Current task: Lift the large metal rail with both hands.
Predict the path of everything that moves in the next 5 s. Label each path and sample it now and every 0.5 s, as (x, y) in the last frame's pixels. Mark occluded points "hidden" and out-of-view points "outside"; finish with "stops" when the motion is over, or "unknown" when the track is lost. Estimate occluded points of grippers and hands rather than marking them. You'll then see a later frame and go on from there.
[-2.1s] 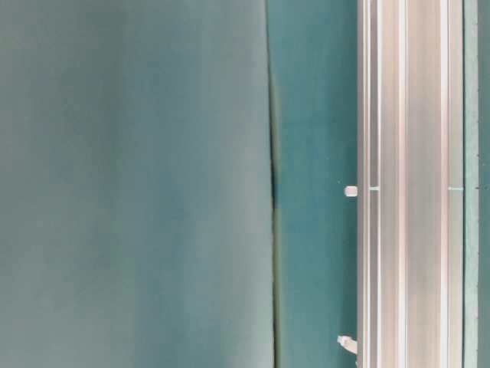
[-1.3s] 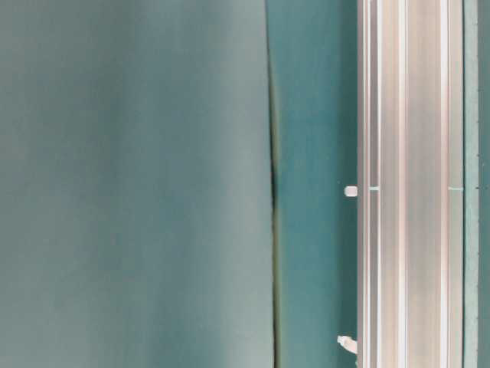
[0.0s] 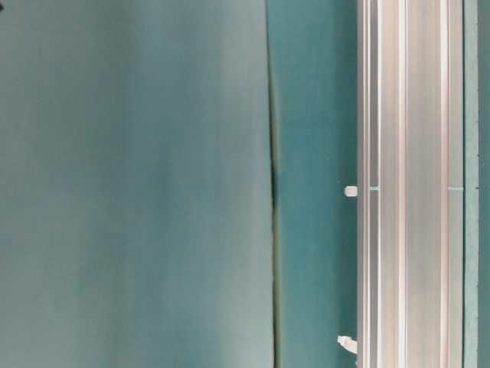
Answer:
large metal rail: (410, 188) (410, 188) (410, 188) (410, 188) (410, 188) (410, 188) (410, 188) (370, 187) (257, 187) (178, 189) hidden

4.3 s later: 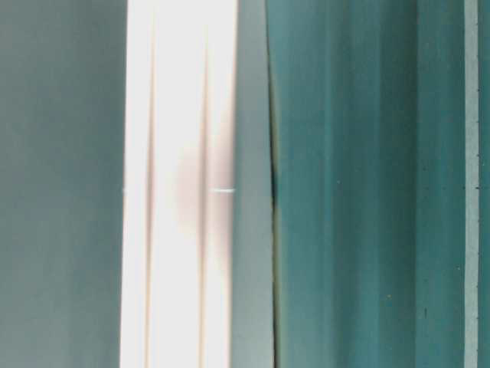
large metal rail: (178, 189) hidden hidden hidden (4, 184) (69, 186) (180, 189) (290, 192) (329, 191) (368, 190) (397, 189)

